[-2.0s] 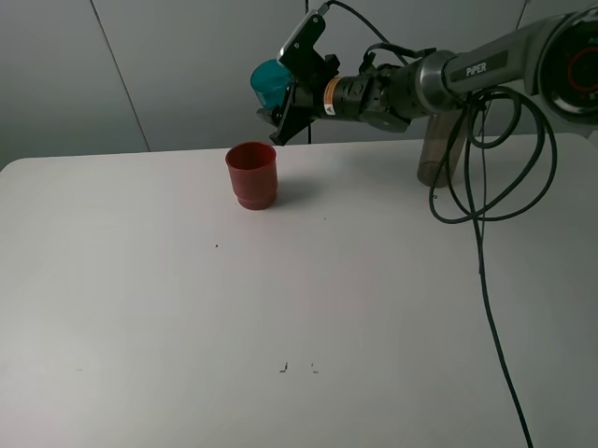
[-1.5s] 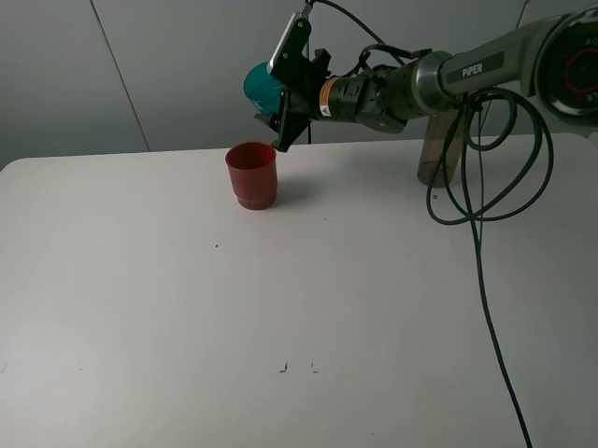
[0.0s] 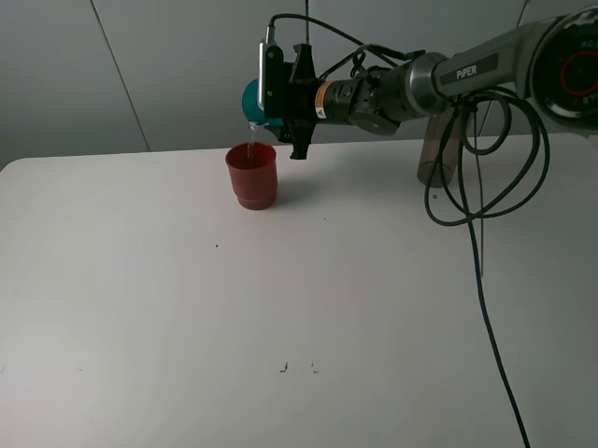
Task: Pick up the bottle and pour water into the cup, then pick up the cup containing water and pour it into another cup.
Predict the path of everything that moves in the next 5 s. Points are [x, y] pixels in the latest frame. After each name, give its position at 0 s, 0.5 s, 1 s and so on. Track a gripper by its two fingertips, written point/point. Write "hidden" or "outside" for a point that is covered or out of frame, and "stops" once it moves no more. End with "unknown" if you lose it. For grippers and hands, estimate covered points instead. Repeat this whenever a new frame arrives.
teal translucent cup: [268, 104] [268, 104] [266, 101] [263, 95] [263, 95] [260, 91] [257, 84] [257, 82] [271, 79] [288, 76] [322, 92]
black robot gripper: [265, 127]/[273, 80] [267, 128]/[270, 80] [268, 125]/[267, 78] [267, 119]/[263, 72] [269, 118]/[260, 71] [270, 112]/[255, 67] [269, 102]/[249, 62] [270, 99]/[249, 60] [275, 99]/[271, 62] [281, 100]/[298, 64] [302, 112]/[337, 83]

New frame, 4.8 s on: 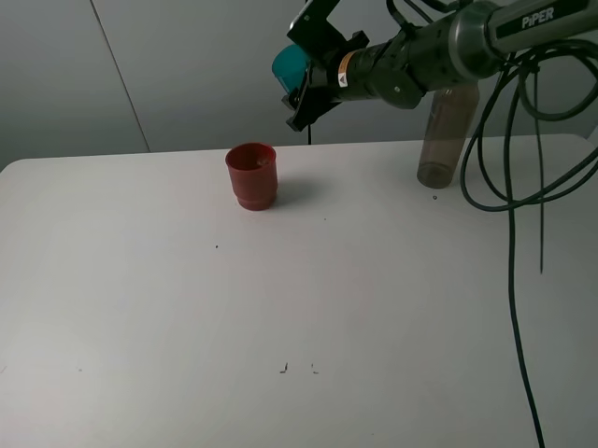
teal translucent cup: [299, 75] [353, 118] [388, 160] [403, 186] [401, 195] [399, 202] stops
black robot gripper: [284, 100]/[315, 65] [327, 134]/[365, 110] [356, 173]/[393, 153] [371, 195]/[408, 178] [369, 202]/[407, 185] [365, 208]/[406, 190] [360, 214]/[409, 189] [359, 227]/[419, 189] [391, 227]/[445, 189] [454, 177]/[509, 146] outside

